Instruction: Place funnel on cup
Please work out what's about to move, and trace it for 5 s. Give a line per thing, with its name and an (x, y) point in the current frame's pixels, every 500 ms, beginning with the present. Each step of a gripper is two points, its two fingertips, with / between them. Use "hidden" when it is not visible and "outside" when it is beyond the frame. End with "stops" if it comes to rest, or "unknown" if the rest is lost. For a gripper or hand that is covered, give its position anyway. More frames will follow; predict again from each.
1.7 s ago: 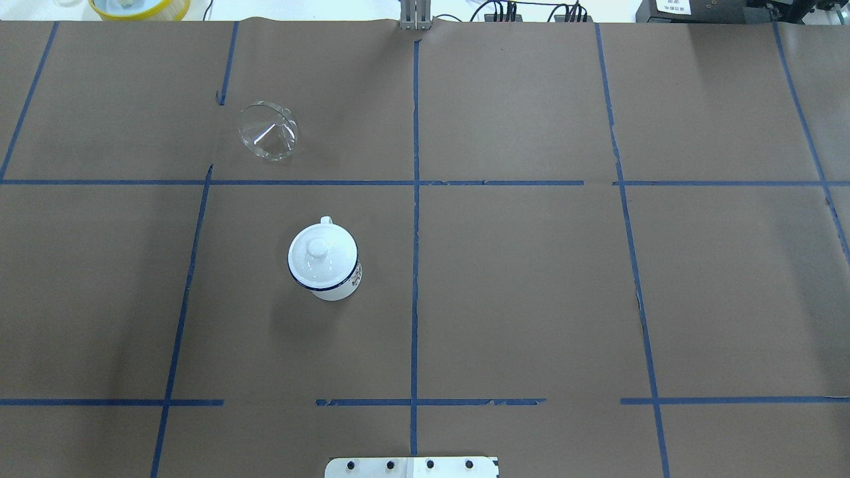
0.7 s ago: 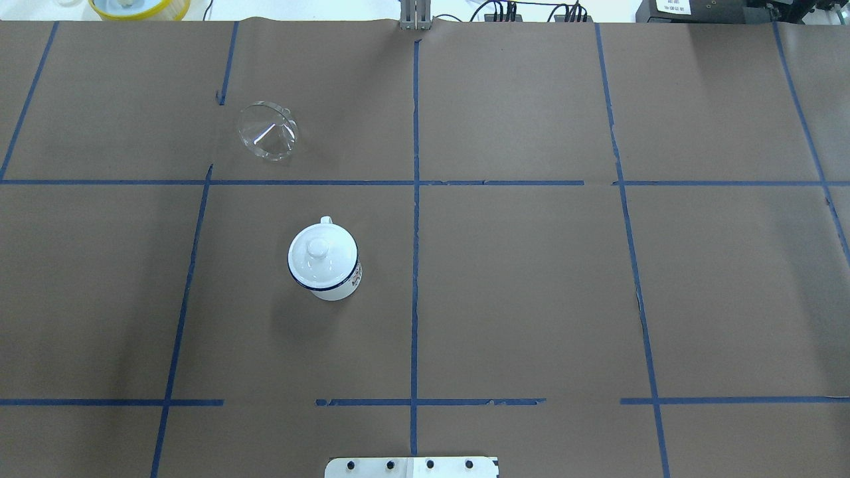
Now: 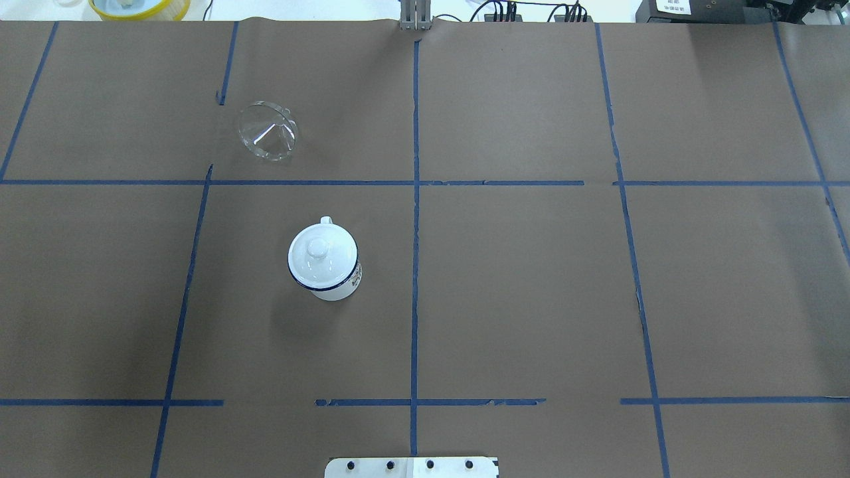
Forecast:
white cup lid with knob: (321, 255) (321, 255) (321, 255) (321, 255) (321, 255) (321, 255) (321, 255) (322, 257) (322, 259) (288, 232) (261, 233)
robot's left gripper: outside outside (0, 94)/(69, 93) (167, 173)/(232, 170) (243, 212)/(303, 208) (282, 244)/(338, 237) (293, 252)/(343, 245) (305, 252)/(338, 247) (310, 251)/(332, 248) (277, 228)/(301, 224) (212, 224)/(235, 222)

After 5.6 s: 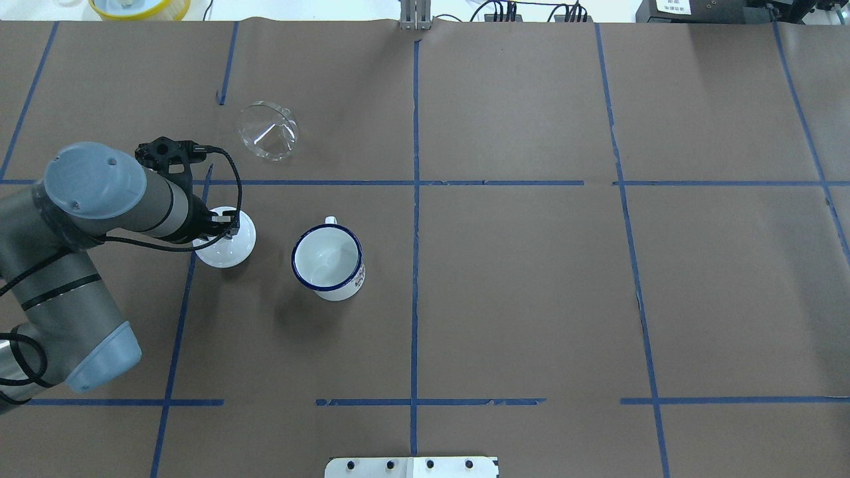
clear funnel: (268, 130) (268, 130) (268, 130) (268, 130) (268, 130) (266, 127) (263, 122) (229, 108) (239, 153) (255, 199) hidden
robot's left gripper: (210, 235)/(230, 234) (202, 235)/(237, 234) (183, 177)/(235, 167) (223, 136)/(261, 104) (247, 121)/(274, 83) (266, 125)/(286, 96) (280, 109)/(283, 104) (246, 80)/(249, 74) (228, 103)/(234, 98) (296, 188)/(304, 185) (331, 218)/(339, 217)

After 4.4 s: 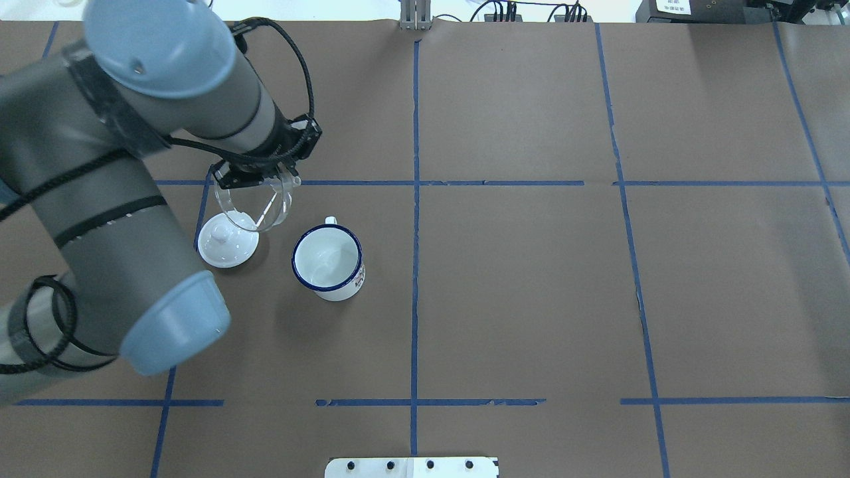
clear funnel: (255, 199) hidden hidden hidden hidden hidden (325, 254) stops
robot's left gripper: (285, 175)/(292, 171) (329, 217)/(337, 216) (331, 233)/(339, 233) (335, 251)/(343, 252) (326, 253)/(353, 253) (312, 244)/(372, 245) (265, 199)/(333, 198) (180, 138)/(246, 145) (94, 96)/(156, 111) outside/(51, 124) outside

